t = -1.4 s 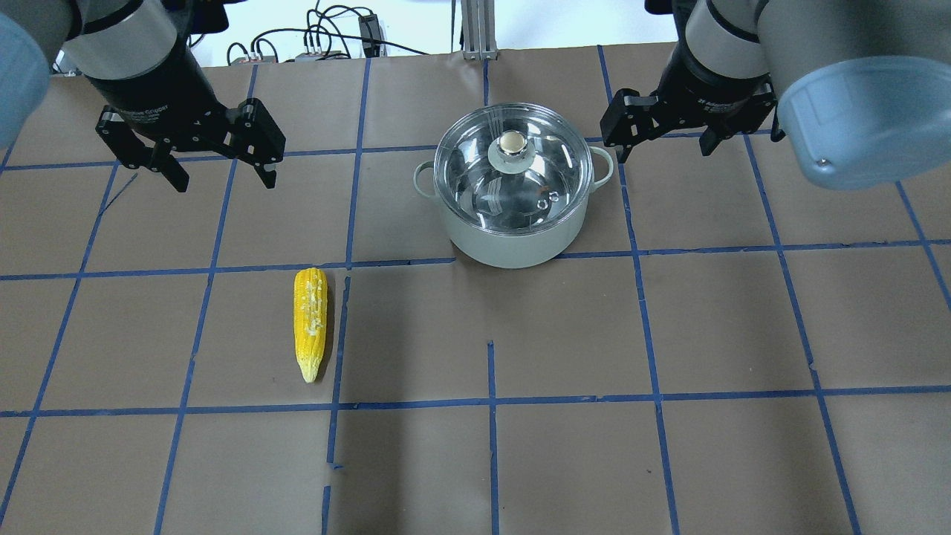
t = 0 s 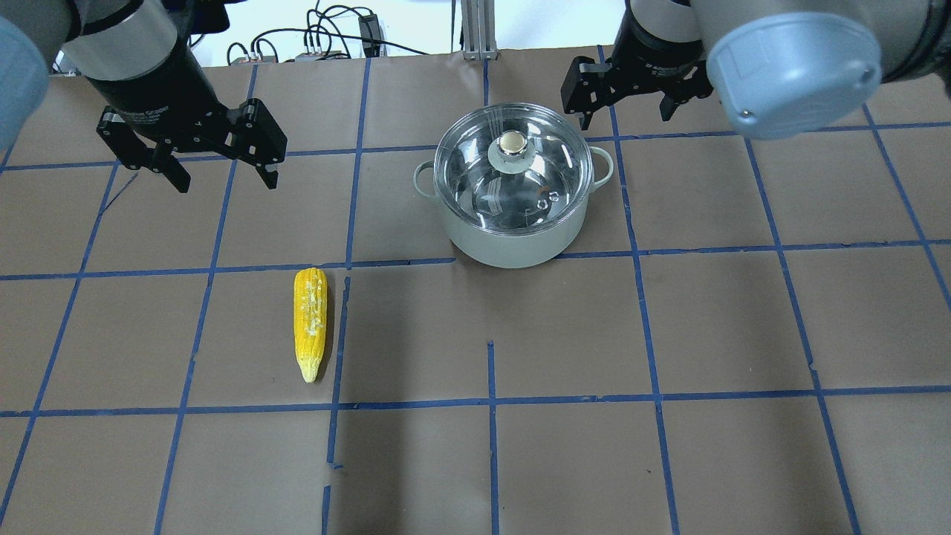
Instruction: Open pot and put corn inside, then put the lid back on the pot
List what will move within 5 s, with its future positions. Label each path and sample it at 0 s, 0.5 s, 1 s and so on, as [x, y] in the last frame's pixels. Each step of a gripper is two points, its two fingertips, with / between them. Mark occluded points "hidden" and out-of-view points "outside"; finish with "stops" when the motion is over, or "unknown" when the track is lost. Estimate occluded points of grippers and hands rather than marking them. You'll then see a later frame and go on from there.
robot's right gripper: [583, 126]/[657, 119] [528, 119]/[594, 110] [506, 134]/[569, 126] [498, 149]/[559, 141] [489, 152]/[549, 145] [488, 157]/[546, 150] [490, 160]/[543, 153] [486, 147]/[536, 141] [480, 147]/[527, 140] stops

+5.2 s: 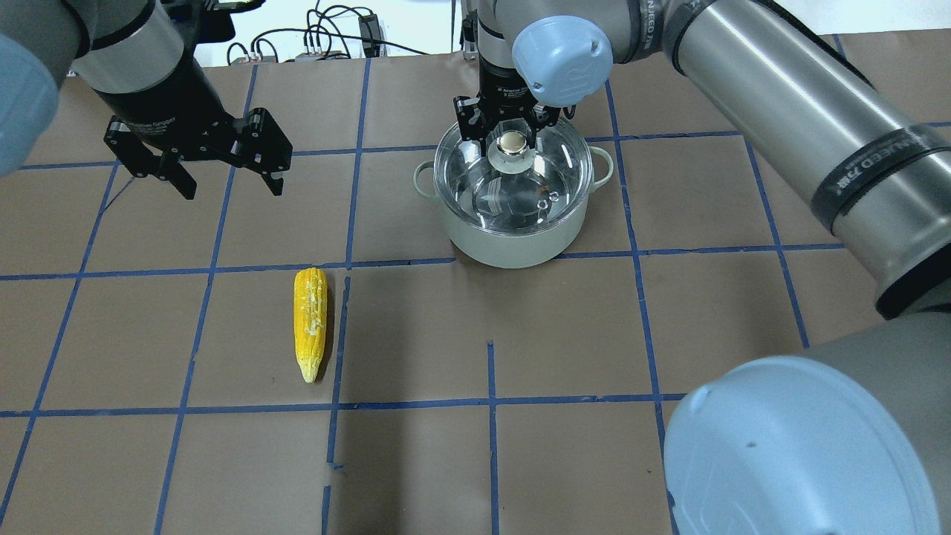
glass pot lid: [513, 166] [513, 165] [513, 164] [535, 141] [613, 107] [701, 73] [748, 57] stops
yellow corn cob: [311, 322] [311, 322] [311, 322] [311, 322] [311, 322] [311, 322] [311, 322] [311, 322] [310, 324] [320, 305] [360, 234]
robot's left gripper: [196, 192]/[277, 188] [196, 192]/[276, 188] [196, 192]/[276, 188] [196, 192]/[276, 188] [198, 202]/[277, 198] [233, 228]/[297, 228] [250, 259]/[305, 263] [275, 292]/[327, 292] [292, 301]/[328, 302] [301, 293]/[321, 293] [326, 215]/[342, 214]
robot's right gripper: [483, 155]/[528, 148] [488, 159]/[526, 153] [493, 157]/[524, 152] [514, 128]/[546, 123] [597, 73]/[632, 69] [707, 36]/[748, 35] [733, 33]/[774, 33] stops

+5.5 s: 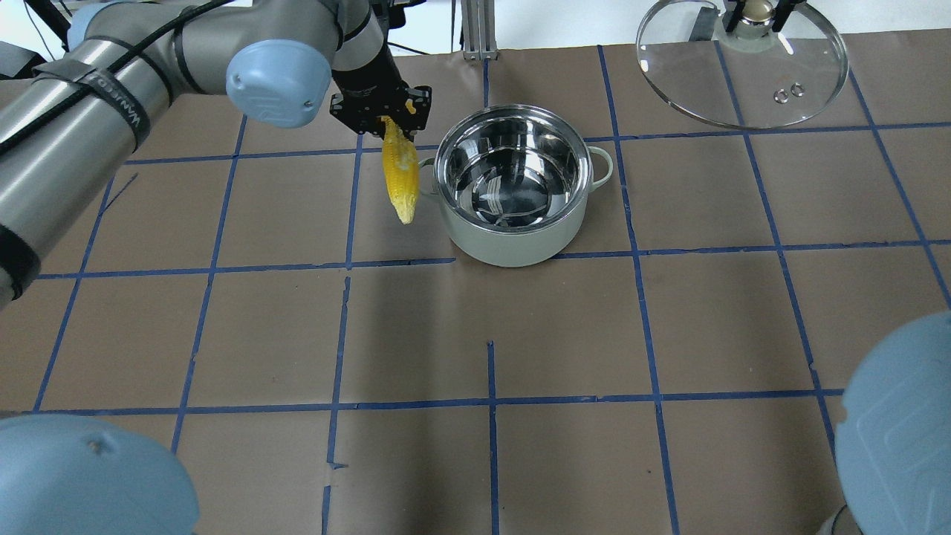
glass pot lid: [741, 56] [740, 58] [738, 59] [736, 59] [673, 69] [602, 88] [565, 106] [535, 123] [521, 139] [521, 147] [518, 147]
yellow corn cob: [400, 165] [441, 171] [483, 177] [523, 183] stops
robot's left gripper: [391, 141]/[409, 139] [458, 118]/[477, 117] [476, 131]/[498, 131] [458, 128]/[512, 131] [394, 117]/[452, 117] [255, 152]/[324, 150] [196, 170]/[276, 170] [203, 150]/[280, 151] [201, 148]/[278, 153] [199, 151]/[276, 156] [180, 150]/[260, 150]
robot's right gripper: [727, 31]/[768, 31] [725, 32]/[766, 33] [724, 33]/[764, 34] [722, 36]/[762, 36] [664, 46]/[703, 43] [579, 73]/[614, 68] [544, 88]/[578, 83] [509, 108]/[541, 103] [503, 123]/[534, 118] [505, 140]/[536, 135] [502, 136]/[533, 131]

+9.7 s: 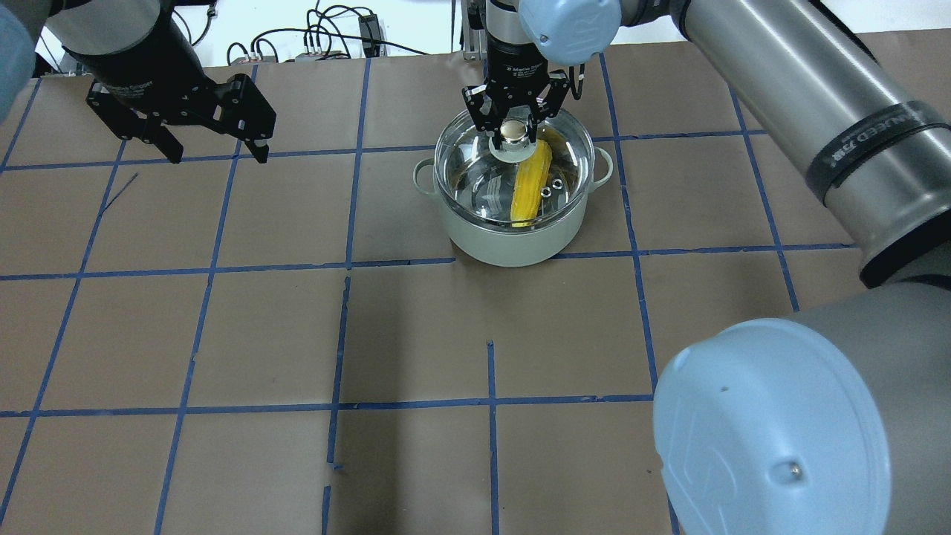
robot's right gripper: [497, 148]/[528, 142] [498, 150]/[528, 145] [498, 151]/[529, 146] [499, 154]/[530, 148] [499, 154]/[530, 149] [496, 147]/[537, 139] [524, 99]/[574, 92] [583, 64]/[639, 59] [632, 97]/[695, 95] [653, 124]/[731, 118] [677, 123]/[759, 113]

